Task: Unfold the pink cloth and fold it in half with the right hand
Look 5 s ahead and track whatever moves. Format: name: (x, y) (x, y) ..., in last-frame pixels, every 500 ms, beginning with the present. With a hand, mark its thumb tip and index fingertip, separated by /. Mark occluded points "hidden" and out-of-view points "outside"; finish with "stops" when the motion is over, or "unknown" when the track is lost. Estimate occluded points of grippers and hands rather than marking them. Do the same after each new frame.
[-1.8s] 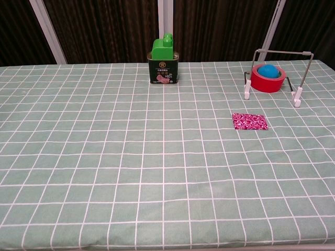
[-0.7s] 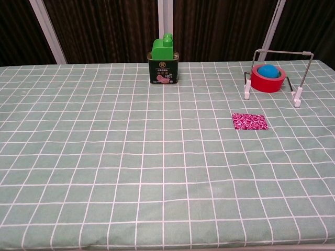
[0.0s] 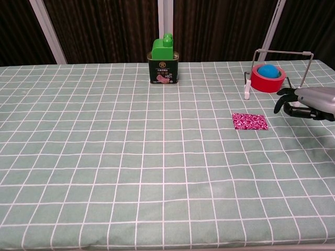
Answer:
pink patterned card: (250, 121) (248, 122) (228, 123) (212, 124) (212, 124) (213, 125) (214, 127) (214, 127) (204, 125) (196, 125) (194, 124)
pink patterned card: hidden hidden hidden (233, 122) (233, 122) (234, 126) (236, 130) (236, 130) (230, 128) stops
right robot hand: (286, 104)/(275, 112) (265, 112)/(259, 120) (239, 116)/(233, 123) (224, 116)/(219, 123) (240, 110)/(234, 117) (240, 118)/(234, 125) (247, 124)/(239, 131) (246, 121)/(239, 128) (228, 121)/(222, 127) (212, 117)/(207, 124) (235, 115)/(234, 103)

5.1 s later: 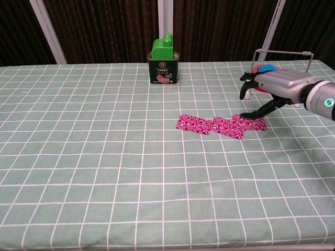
pink patterned card: (249, 122) (249, 122) (249, 122) (249, 122) (250, 121) (255, 105) (256, 96) (216, 115) (192, 117) (193, 120) (193, 122)
right robot hand: (241, 115)/(241, 98) (253, 127)/(244, 107) (252, 132)/(243, 111) (253, 131)/(245, 113) (254, 130)/(247, 112) (260, 113)/(253, 97) (262, 105)/(254, 88) (220, 123)/(216, 107) (195, 125)/(194, 110) (195, 128)/(194, 112) (195, 130)/(193, 113)

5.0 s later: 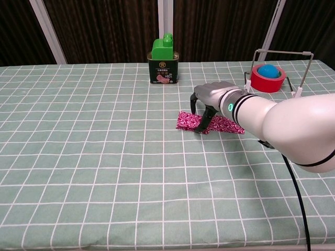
pink patterned card: (227, 124) (227, 124) (227, 124) (227, 124) (227, 124) (228, 125) (230, 116) (209, 119) (193, 123) stops
right robot hand: (195, 130)/(193, 113) (192, 131)/(192, 113) (217, 129)/(214, 109) (230, 132)/(227, 111) (227, 134)/(225, 113) (226, 134)/(226, 116) (229, 125)/(229, 108) (208, 127)/(209, 110) (192, 130)/(192, 114) (196, 125)/(195, 106) (249, 103)/(250, 71)

